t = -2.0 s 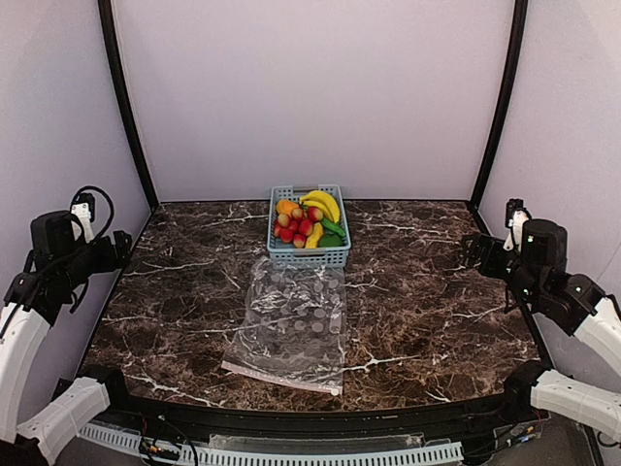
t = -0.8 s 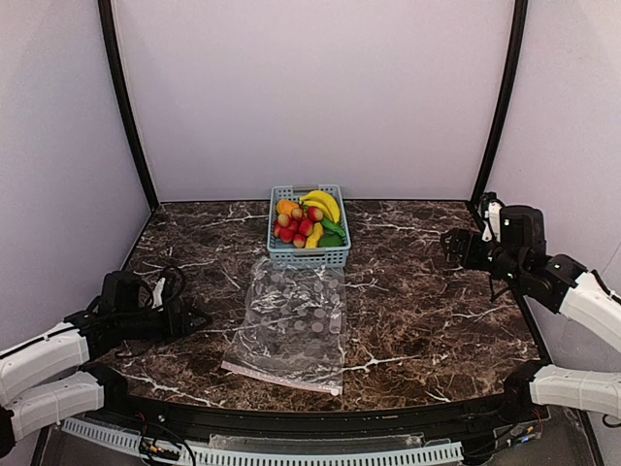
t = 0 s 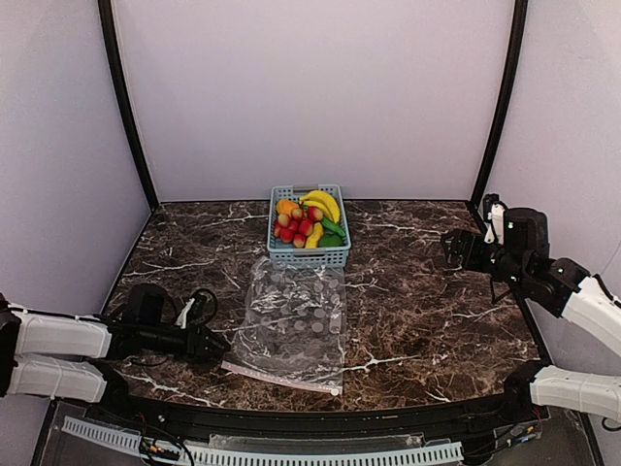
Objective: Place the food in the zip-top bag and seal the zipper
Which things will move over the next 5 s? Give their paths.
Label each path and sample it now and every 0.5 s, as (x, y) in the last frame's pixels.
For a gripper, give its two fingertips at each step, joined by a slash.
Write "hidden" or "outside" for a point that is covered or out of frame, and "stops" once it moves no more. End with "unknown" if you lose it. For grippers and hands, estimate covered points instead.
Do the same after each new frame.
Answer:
clear zip-top bag with pink zipper: (292, 324) (293, 321) (294, 316) (292, 301) (291, 292) (290, 293) (289, 293) (276, 291) (264, 299) (266, 304) (267, 308)
left gripper: (231, 346)/(228, 351) (234, 341)/(232, 346) (237, 327)/(236, 330) (238, 302)/(237, 305) (239, 287)/(238, 290) (238, 290)/(237, 293) (238, 293)/(237, 295) (218, 253)/(216, 259) (207, 220)/(200, 233) (241, 243)/(235, 262) (275, 265)/(269, 292)
right gripper: (441, 238)/(445, 260) (438, 240)/(444, 263) (428, 245)/(435, 269) (360, 291)/(371, 308) (320, 319)/(333, 332) (327, 318)/(337, 330) (334, 317)/(342, 328) (324, 304)/(328, 310) (319, 293)/(321, 298) (318, 297)/(320, 302) (316, 301)/(318, 306)

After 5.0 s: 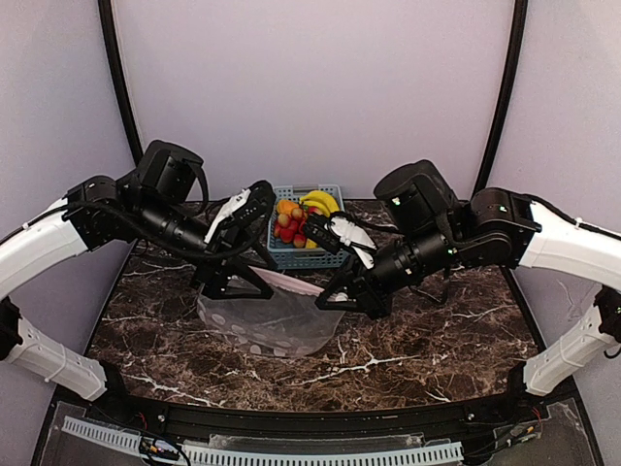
clear zip-top bag with pink zipper: (267, 309) (263, 322) (261, 326) (274, 324) (279, 328) (281, 325) (294, 302) (286, 308) (279, 312) stops
left gripper: (278, 267)/(272, 294) (276, 280)/(275, 295) (273, 279)/(271, 284) (276, 260)/(275, 266) (276, 255)/(275, 259) (272, 252)/(271, 257) (252, 214)/(250, 222) (279, 230)/(279, 242) (298, 240)/(299, 255) (309, 246)/(307, 255) (312, 247)/(310, 252)
right gripper: (316, 301)/(318, 307) (318, 297)/(318, 306) (334, 279)/(325, 303) (347, 261)/(329, 289) (342, 251)/(321, 271) (320, 259)/(319, 264) (327, 262)/(327, 267) (314, 269)/(315, 274) (307, 274)/(308, 279) stops

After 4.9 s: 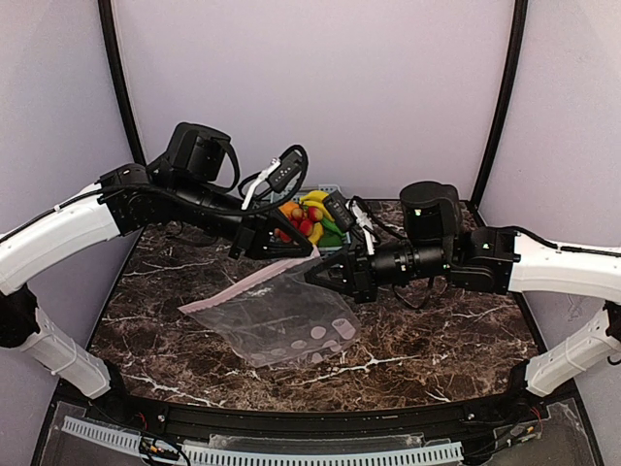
clear zip-top bag with pink zipper: (278, 314) (278, 314) (278, 314) (278, 314) (278, 314) (278, 314) (278, 313) (284, 308) (290, 304) (297, 297) (304, 293)
left gripper: (312, 248)/(310, 252) (312, 247)/(310, 251) (312, 248)/(310, 252) (312, 248)/(310, 252) (312, 248)/(310, 253) (312, 248)/(310, 253) (313, 247)/(311, 252) (313, 246)/(311, 251) (312, 244)/(310, 249) (308, 244)/(306, 249) (297, 245)/(295, 250)
right gripper: (305, 274)/(306, 279) (320, 255)/(309, 276) (317, 254)/(312, 269) (313, 258)/(310, 268) (309, 261)/(309, 268) (307, 261)/(307, 267) (308, 259)/(308, 264) (317, 253)/(318, 258) (325, 245)/(326, 250) (334, 239)/(335, 244) (346, 232)/(347, 237)

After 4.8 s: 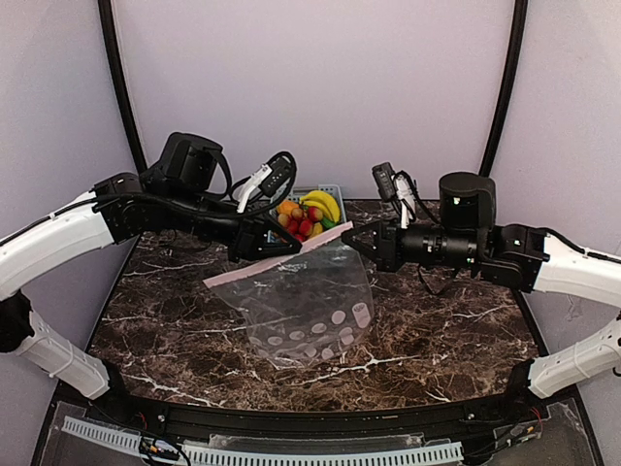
clear zip-top bag with pink zipper: (302, 294) (310, 289) (320, 282) (331, 276) (326, 258) (324, 265) (332, 288) (332, 291) (330, 291) (329, 293) (325, 294)
left gripper: (302, 246)/(300, 250) (288, 244)/(286, 249) (275, 243)/(273, 247) (265, 243)/(263, 247) (256, 227)/(254, 231) (265, 257)/(263, 261) (281, 286)/(279, 290) (288, 291)/(286, 295) (290, 293)/(289, 297) (291, 296)/(290, 300) (293, 303)/(291, 307)
right gripper: (342, 235)/(343, 240) (355, 226)/(356, 231) (370, 216)/(370, 220) (379, 208)/(380, 213) (371, 188)/(372, 193) (372, 200)/(379, 214) (379, 232)/(387, 244) (393, 247)/(397, 255) (390, 255)/(391, 262) (372, 264)/(372, 270) (368, 272)/(368, 277)

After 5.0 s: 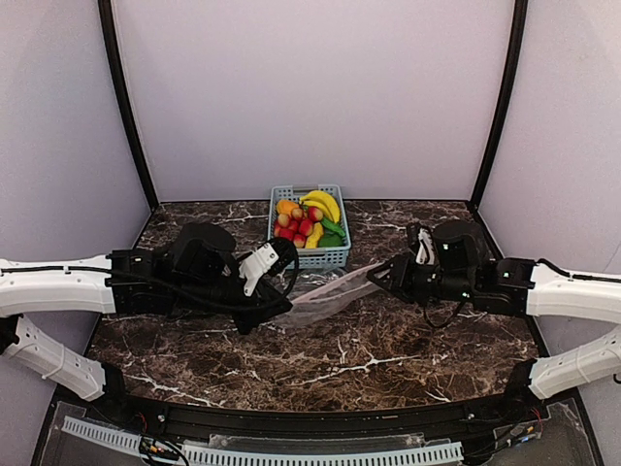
clear zip-top bag with pink zipper: (325, 294) (320, 292) (312, 296) (307, 297) (308, 297) (298, 296) (261, 288) (224, 280) (221, 291) (222, 298) (220, 277)
left gripper: (293, 304)/(291, 308) (306, 310)/(302, 315) (321, 293)/(317, 299) (327, 281)/(324, 287) (324, 279)/(322, 284) (315, 274)/(313, 279) (275, 257)/(273, 262) (236, 239)/(233, 245) (234, 262)/(232, 267) (238, 278)/(236, 282) (222, 247)/(221, 251)
right gripper: (368, 273)/(368, 278) (360, 264)/(361, 269) (347, 265)/(348, 270) (340, 267)/(341, 272) (342, 271)/(343, 276) (335, 272)/(336, 277) (310, 270)/(311, 275) (285, 267)/(285, 272) (282, 273)/(282, 278) (285, 265)/(282, 276) (305, 227)/(303, 244)

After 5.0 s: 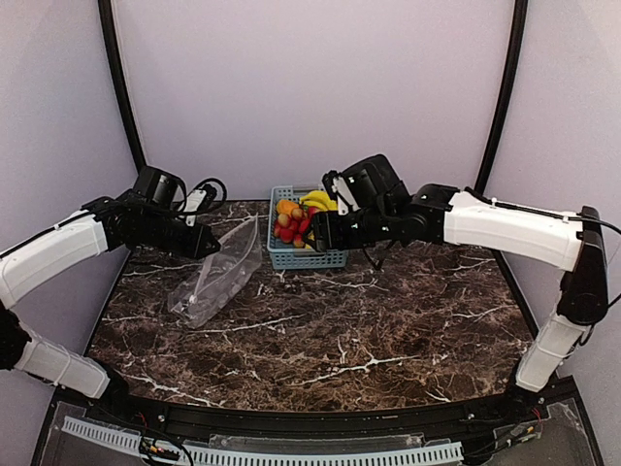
clear zip-top bag with pink zipper: (219, 275) (211, 264) (209, 261) (209, 261) stops
light blue produce basket: (309, 227) (309, 227) (309, 227) (313, 232) (330, 251) (345, 264) stops
bunch of red lychee-like fruit: (297, 226) (297, 226) (297, 226) (301, 231) (319, 251) (333, 264) (334, 264) (334, 264) (333, 265) (336, 261) (344, 247)
left gripper: (220, 245)/(219, 249) (211, 240)/(210, 244) (209, 237)/(208, 241) stops
right gripper: (307, 225)/(305, 242) (340, 216)/(339, 234) (344, 226)/(346, 236) (346, 235)/(349, 241) (372, 256)/(375, 262) (393, 264)/(397, 276) (364, 240)/(367, 254) (340, 252)/(344, 268) (338, 256)/(340, 267) (339, 249)/(341, 256) (346, 222)/(347, 228)

